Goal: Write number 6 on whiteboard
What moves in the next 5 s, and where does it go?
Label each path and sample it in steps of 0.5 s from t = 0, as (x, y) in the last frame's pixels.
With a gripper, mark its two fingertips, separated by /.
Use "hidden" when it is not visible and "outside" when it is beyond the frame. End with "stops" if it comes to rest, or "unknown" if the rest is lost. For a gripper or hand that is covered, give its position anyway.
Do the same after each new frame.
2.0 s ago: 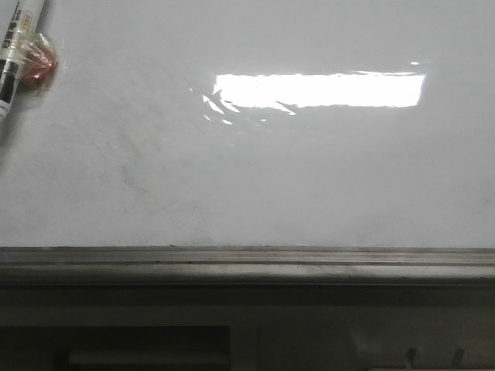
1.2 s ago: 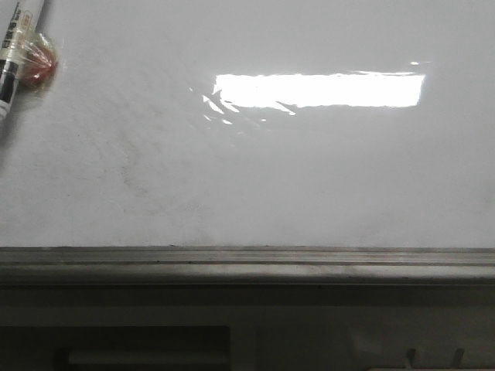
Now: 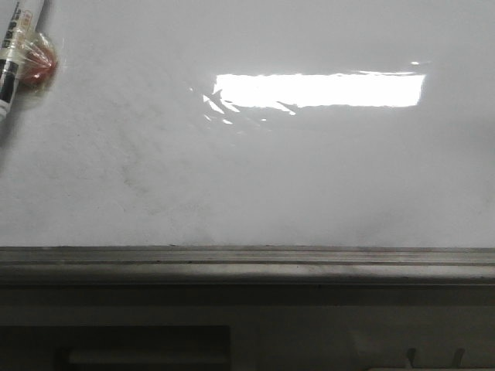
black whiteboard marker with taped red magnet: (19, 43) (19, 43) (19, 43) (17, 44) (8, 51) (90, 25) (266, 43) (328, 43) (331, 40) (346, 38) (421, 14)
left gripper: outside outside outside (16, 85)/(2, 70) (19, 98)/(6, 82) (95, 82)/(82, 57) (259, 121)/(249, 80) (319, 120)/(312, 84) (319, 113)/(309, 82) (312, 88)/(294, 68) outside

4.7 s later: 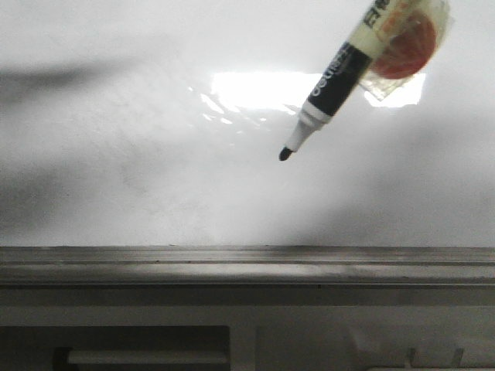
black whiteboard marker with taped red magnet: (379, 32) (449, 2) hidden hidden (318, 70) (290, 22) (316, 24) (283, 13) (252, 3) (249, 2) (246, 2)
left gripper: outside outside outside outside outside outside outside (184, 31)/(174, 4) (213, 59)/(202, 32) (231, 78)/(219, 51) (226, 76)/(215, 48)

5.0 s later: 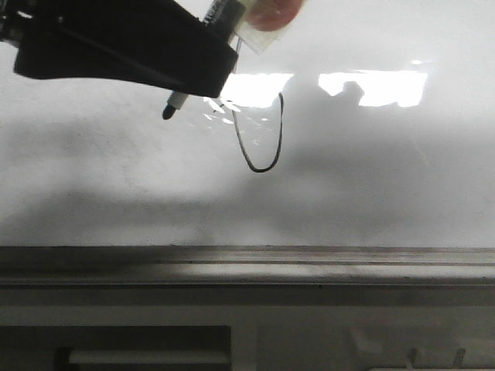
black whiteboard marker with taped red magnet: (246, 2) (15, 0) (36, 8) (36, 16) (37, 24) (34, 29) stops
left gripper: (226, 76)/(215, 48) (40, 2)/(23, 0) (51, 69)/(39, 45) (51, 78)/(34, 31) (52, 85)/(31, 19) (51, 70)/(30, 15) outside outside outside outside outside

